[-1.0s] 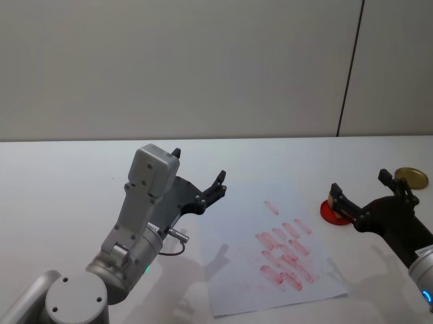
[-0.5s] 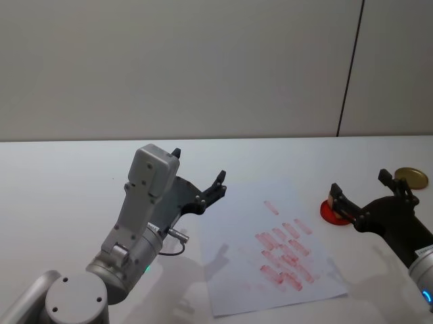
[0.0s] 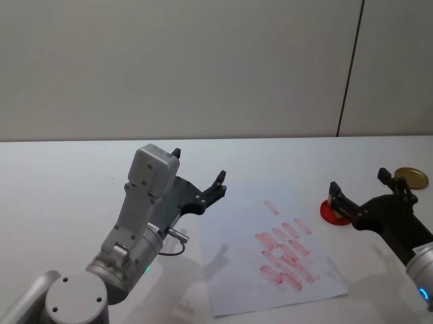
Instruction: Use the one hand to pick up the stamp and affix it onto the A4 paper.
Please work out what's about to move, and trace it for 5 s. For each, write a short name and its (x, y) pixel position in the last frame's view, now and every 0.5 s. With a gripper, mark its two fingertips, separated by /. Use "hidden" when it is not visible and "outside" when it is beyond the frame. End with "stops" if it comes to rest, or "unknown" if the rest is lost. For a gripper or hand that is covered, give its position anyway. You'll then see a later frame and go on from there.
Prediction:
wooden stamp: (337, 205) (337, 205) (337, 205) (337, 205) (337, 205) (338, 205) (339, 205) (337, 205) (335, 205) (328, 169) (302, 168)
robot's right gripper: (326, 194)/(369, 180) (322, 189)/(366, 179) (322, 190)/(364, 185) (319, 195)/(359, 191) (316, 203)/(346, 198) (325, 205)/(337, 203) (331, 207)/(340, 206) (330, 214)/(339, 213) (324, 206)/(333, 205) (315, 165)/(324, 163) (291, 166)/(300, 163)

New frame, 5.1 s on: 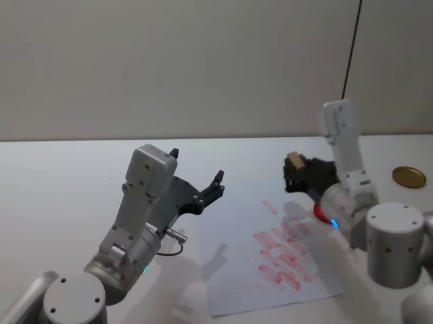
wooden stamp: (296, 170) (262, 194) (251, 208) (250, 214) (250, 215) (249, 214) (249, 199) (267, 163) (304, 157) (330, 177) (337, 195)
robot's right gripper: (285, 172)/(294, 169) (252, 196)/(260, 193) (242, 214)/(250, 210) (242, 221)/(250, 217) (242, 227)/(250, 224) (241, 228)/(248, 225) (238, 210)/(246, 206) (252, 159)/(261, 155) (296, 157)/(305, 154) (320, 183)/(329, 180) (327, 200)/(335, 198)

